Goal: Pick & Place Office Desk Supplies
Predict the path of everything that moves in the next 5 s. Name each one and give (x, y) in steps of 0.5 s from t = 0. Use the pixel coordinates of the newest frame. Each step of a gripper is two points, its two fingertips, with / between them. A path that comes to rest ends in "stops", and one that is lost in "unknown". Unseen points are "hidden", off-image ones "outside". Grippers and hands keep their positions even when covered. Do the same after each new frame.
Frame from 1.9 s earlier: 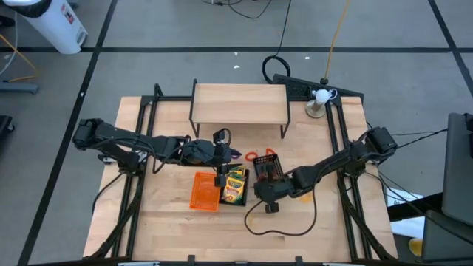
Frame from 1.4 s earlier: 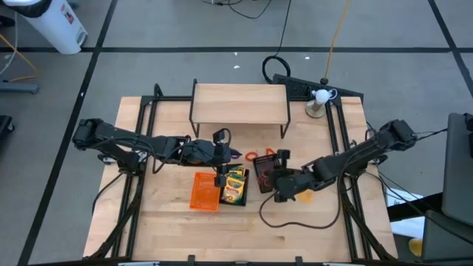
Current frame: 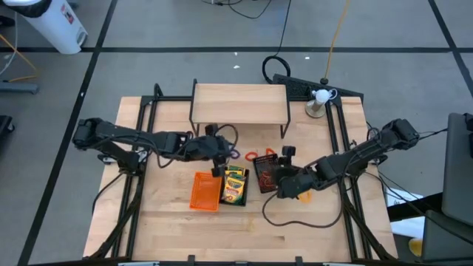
blue hair tie: hidden hidden (206, 155) (206, 155) hidden hidden hidden (228, 157) (222, 165) hidden hidden
robot's left gripper: (233, 144)/(234, 153) (206, 144)/(208, 151) (202, 154)/(206, 159) (199, 153)/(204, 156) (199, 153)/(204, 156) (200, 155)/(206, 158) (206, 157)/(206, 158) (225, 155)/(225, 155) (211, 171)/(211, 172) (206, 187)/(206, 187) (205, 187)/(208, 192)
robot's right gripper: (268, 169)/(269, 162) (262, 172)/(261, 165) stops

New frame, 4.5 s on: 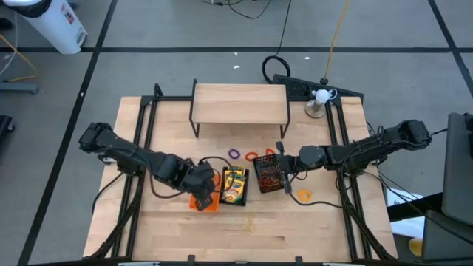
robot's right gripper: (260, 174)/(259, 168) (260, 174)/(260, 168) (270, 206)/(269, 201) (260, 235)/(259, 229) (257, 227)/(256, 221) (256, 230)/(254, 223) (251, 227)/(250, 221) (250, 221)/(250, 215) (250, 220)/(249, 220) (247, 226)/(247, 226) (251, 226)/(249, 219)

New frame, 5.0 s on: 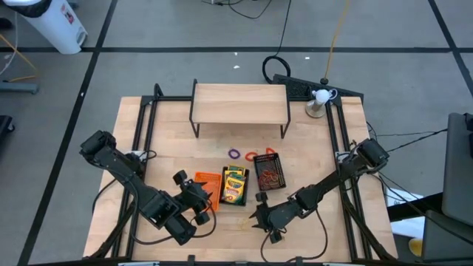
thin yellow rubber band: (245, 224) (245, 224) (245, 224) (245, 224) (255, 197) (265, 169) (270, 174) (270, 176) (270, 177) (270, 178) (272, 181)
robot's left gripper: (208, 183)/(213, 192) (208, 183)/(213, 192) (208, 183)/(213, 192) (208, 184)/(213, 193) (211, 184)/(216, 193) (227, 165)/(232, 174) (233, 146)/(239, 155) (250, 132)/(255, 141) (251, 125)/(255, 134) stops
robot's right gripper: (251, 226)/(249, 219) (249, 230)/(245, 219) (248, 229)/(246, 219) (243, 221)/(243, 221) (250, 210)/(250, 210) (272, 165)/(272, 165) (276, 174)/(276, 173) (270, 179)/(271, 171) (271, 177)/(271, 177) (272, 180)/(272, 180) (271, 192)/(271, 192)

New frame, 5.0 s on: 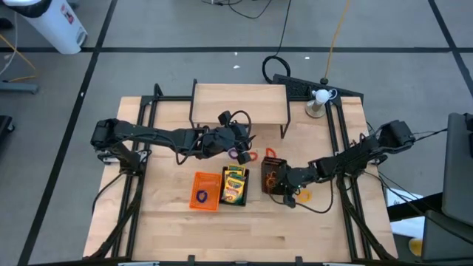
black mesh basket: (274, 176) (274, 185) (274, 186) (274, 188) (275, 190) (275, 190) (272, 192) stops
thin yellow rubber band: (272, 181) (274, 190) (274, 191) (275, 193) (275, 194) (275, 194) (273, 195) stops
robot's left gripper: (250, 125)/(255, 134) (250, 125)/(255, 135) (250, 125)/(255, 135) (249, 130)/(253, 140) (247, 132)/(250, 141) stops
robot's right gripper: (271, 192)/(271, 192) (274, 200)/(274, 200) (267, 200)/(267, 200) (270, 165)/(270, 162) (273, 154)/(276, 146) (273, 157)/(275, 151) (271, 156)/(274, 151) (273, 152)/(273, 152) (273, 155)/(273, 154) (274, 158)/(273, 151) (273, 160)/(272, 153)

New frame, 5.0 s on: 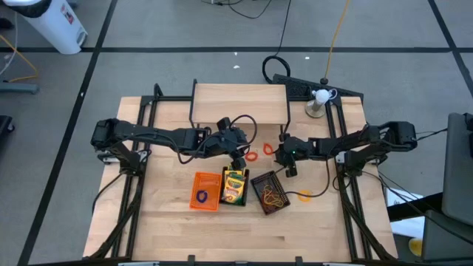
yellow-orange hair tie: (305, 196) (305, 196) (305, 196) (305, 196) (305, 197) (308, 201) (311, 203) (300, 200) (291, 192) (285, 182) (283, 177)
robot's left gripper: (246, 135)/(250, 144) (246, 135)/(250, 144) (246, 135)/(250, 144) (247, 139)/(250, 148) (250, 141)/(253, 150) (249, 143)/(252, 152) (249, 148)/(253, 157) (249, 148)/(253, 157) (251, 150)/(254, 159) (265, 161)/(265, 172) (275, 164)/(275, 175)
robot's right gripper: (273, 160)/(272, 153) (273, 159)/(273, 153) (288, 162)/(289, 156) (296, 182)/(297, 178) (309, 203)/(308, 199) (313, 207)/(311, 202) (316, 209)/(313, 205) (303, 205)/(303, 204) (293, 196)/(293, 196) (291, 184)/(291, 184) (291, 180)/(291, 180)

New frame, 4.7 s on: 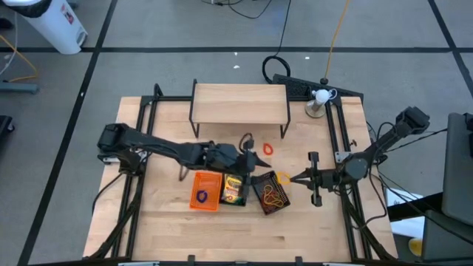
yellow-orange hair tie: (283, 178) (282, 176) (281, 173) (281, 172) (281, 172) (280, 170) (280, 168) (280, 168) (281, 168) (262, 175) (239, 184)
robot's left gripper: (271, 166)/(270, 177) (275, 166)/(275, 177) (276, 168)/(276, 179) (276, 164)/(276, 175) (276, 163)/(276, 175) (278, 166)/(278, 178) (277, 165)/(277, 177) (277, 160)/(278, 170) (279, 163)/(279, 163) (279, 160)/(279, 161) (244, 161)/(245, 162)
robot's right gripper: (290, 180)/(290, 180) (290, 177)/(290, 177) (287, 173)/(287, 173) (287, 173)/(287, 173) (287, 173)/(287, 173) (286, 169)/(286, 169) (286, 169)/(286, 169) (287, 169)/(287, 169) (287, 169)/(287, 169) (288, 175)/(287, 167) (289, 177)/(287, 165)

